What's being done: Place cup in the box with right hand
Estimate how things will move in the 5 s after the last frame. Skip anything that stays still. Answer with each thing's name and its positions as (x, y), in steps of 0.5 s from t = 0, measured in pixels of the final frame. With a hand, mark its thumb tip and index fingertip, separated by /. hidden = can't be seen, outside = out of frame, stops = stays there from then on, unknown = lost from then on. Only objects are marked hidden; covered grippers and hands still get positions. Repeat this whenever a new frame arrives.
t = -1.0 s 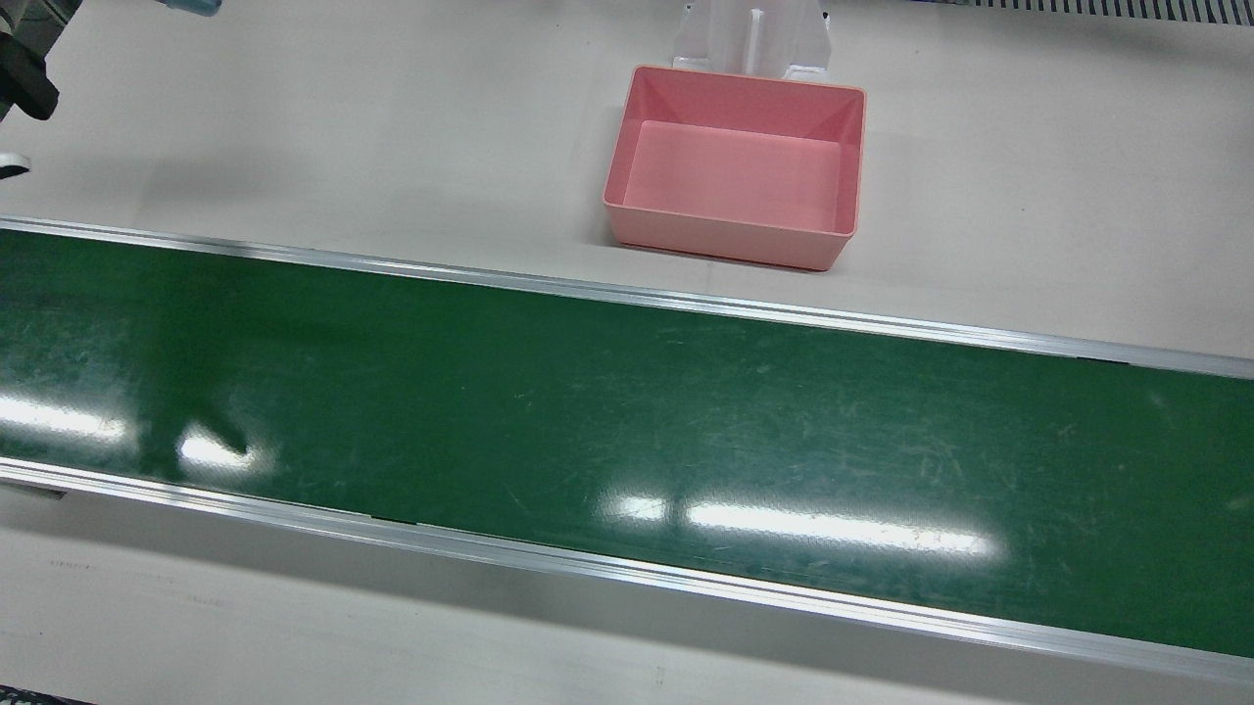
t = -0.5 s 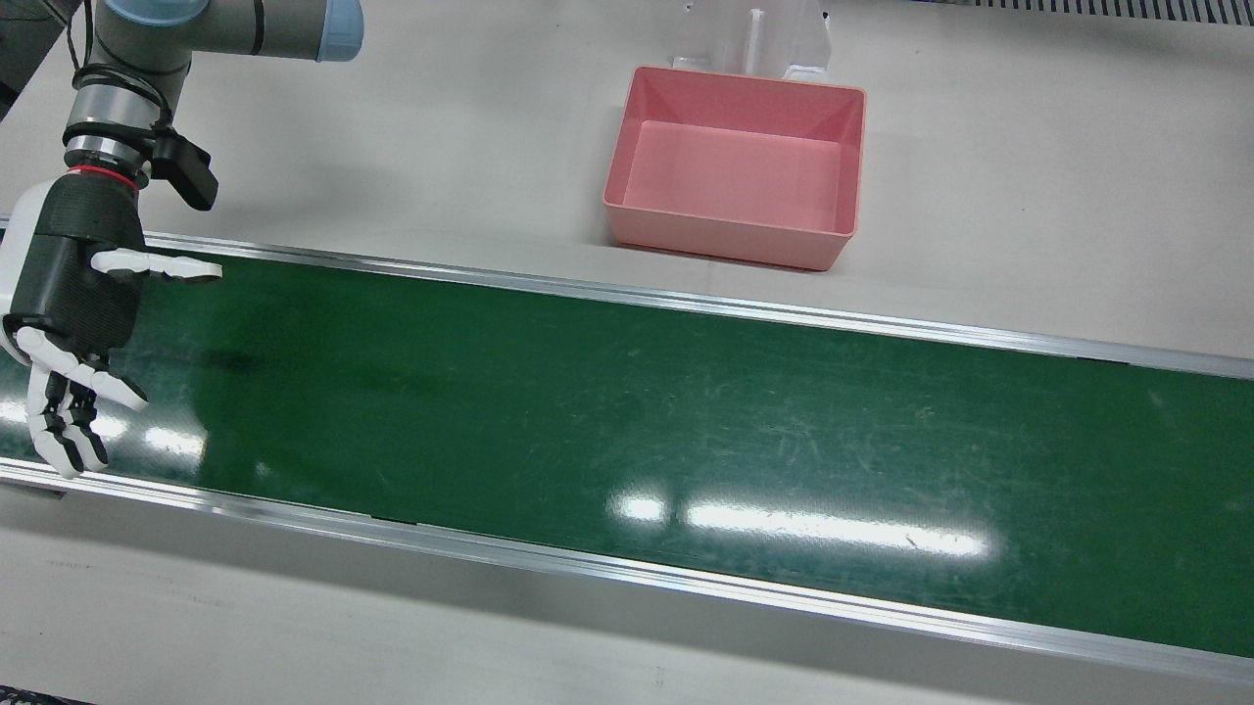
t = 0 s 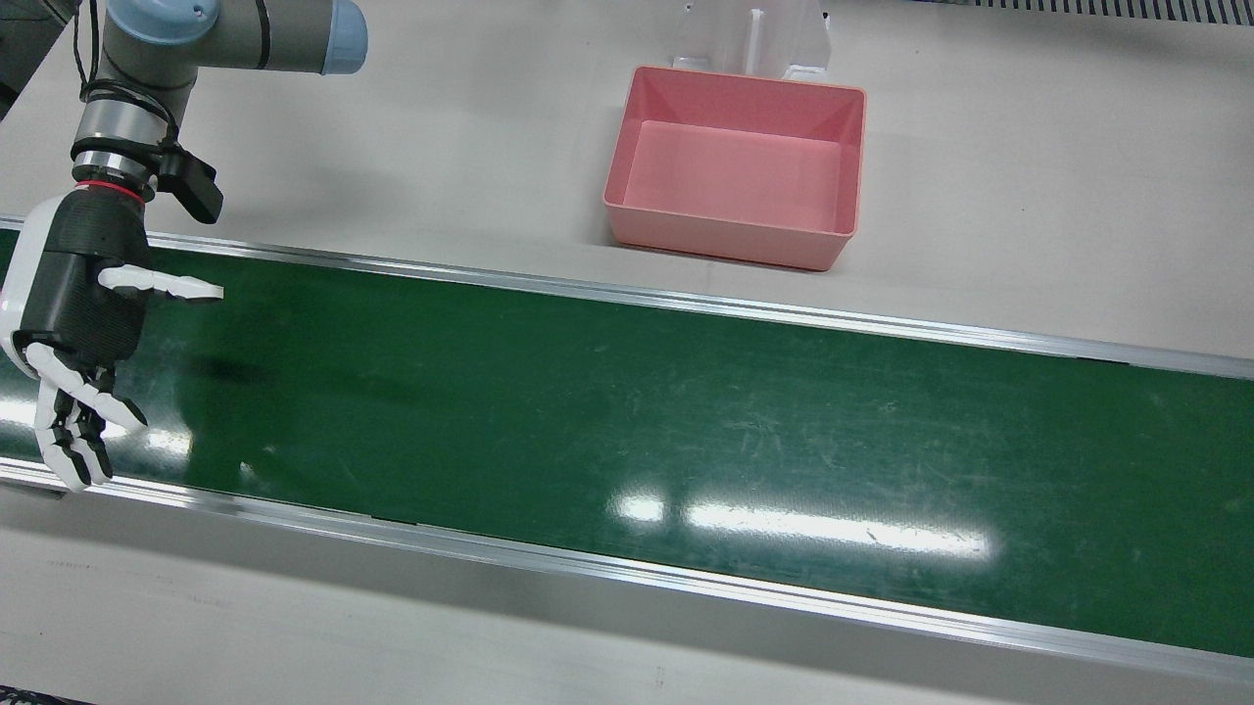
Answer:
blue plastic cup: hidden (1207, 493) (1124, 481) (969, 456) (894, 446) (799, 433) (642, 412) (485, 390) (375, 375) (288, 363) (291, 311)
robot hand: (221, 292)/(143, 425) (298, 292)/(227, 422) (331, 291)/(264, 427) (328, 290)/(259, 439) (327, 303)/(259, 443) (333, 311)/(266, 444) (347, 304)/(286, 442) (362, 298)/(305, 439) (352, 312)/(299, 436) (332, 335)/(281, 433) (364, 301)/(324, 384)

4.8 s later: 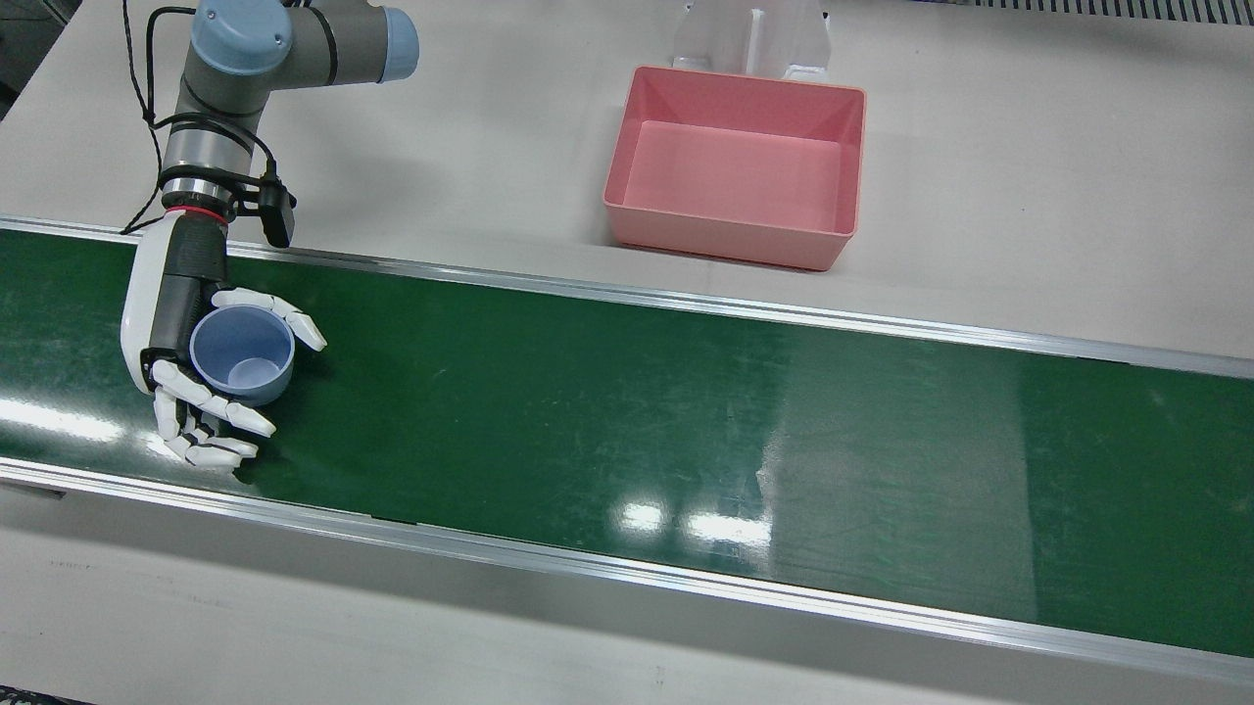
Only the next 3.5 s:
blue plastic cup: (243, 356) (341, 264) (439, 171) (533, 105) (618, 98) (693, 95) (692, 121) (661, 176)
robot hand: (321, 347)/(272, 431) (410, 254)/(379, 335) (498, 161)/(486, 240) (583, 89)/(585, 169) (662, 59)/(669, 152) (729, 31)/(742, 139) (718, 8)/(741, 152) (661, 0)/(693, 122)

